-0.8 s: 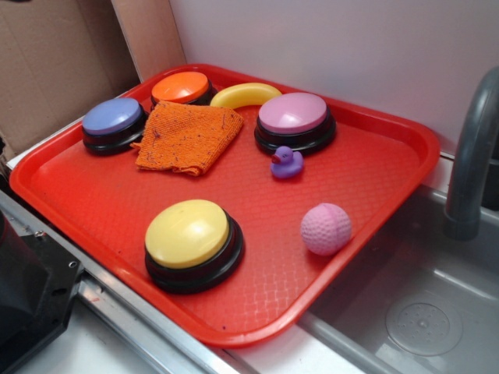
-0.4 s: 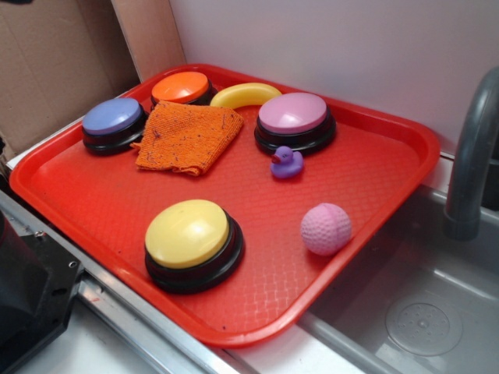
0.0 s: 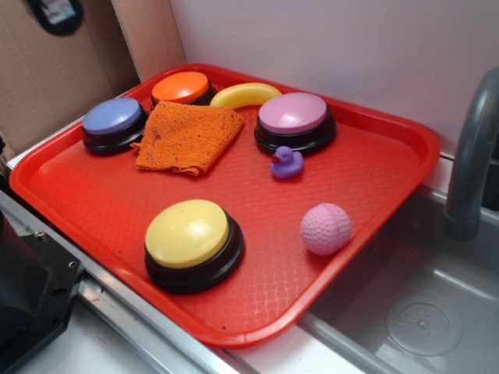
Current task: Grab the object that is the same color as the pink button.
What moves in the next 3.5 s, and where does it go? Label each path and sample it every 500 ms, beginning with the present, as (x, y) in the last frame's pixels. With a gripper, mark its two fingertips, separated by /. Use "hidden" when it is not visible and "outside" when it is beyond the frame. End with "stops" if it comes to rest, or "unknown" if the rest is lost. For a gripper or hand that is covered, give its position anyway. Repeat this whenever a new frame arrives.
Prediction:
pink dimpled ball: (326, 229) (326, 229) (326, 229) (326, 229) (327, 229) (302, 191) (208, 95) (123, 12)
robot's right gripper: outside/(71, 14) (202, 36)/(202, 80) (314, 124)/(277, 171) (352, 193)/(301, 232) (356, 221)/(314, 257) (326, 195)/(300, 221) (223, 68)/(220, 89) outside/(132, 7)

